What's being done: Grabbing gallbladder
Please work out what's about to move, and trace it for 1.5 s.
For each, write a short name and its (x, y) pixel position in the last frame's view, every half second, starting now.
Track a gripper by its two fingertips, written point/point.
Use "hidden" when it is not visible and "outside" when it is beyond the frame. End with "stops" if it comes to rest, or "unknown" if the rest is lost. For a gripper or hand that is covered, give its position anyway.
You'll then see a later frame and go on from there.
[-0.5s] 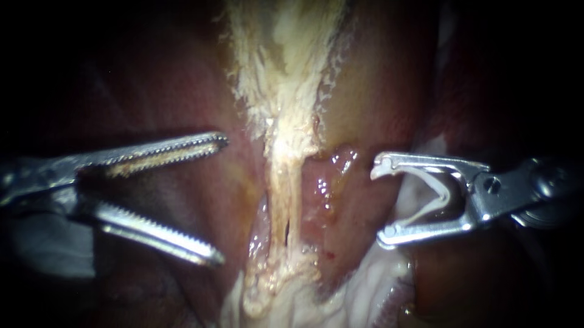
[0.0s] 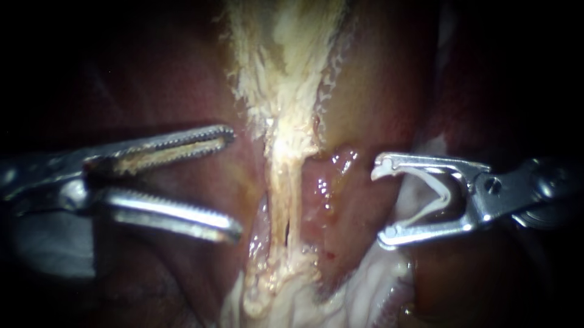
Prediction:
left gripper: (233, 134)/(239, 234) (263, 112)/(283, 179) (267, 113)/(280, 156) (271, 114)/(277, 133)

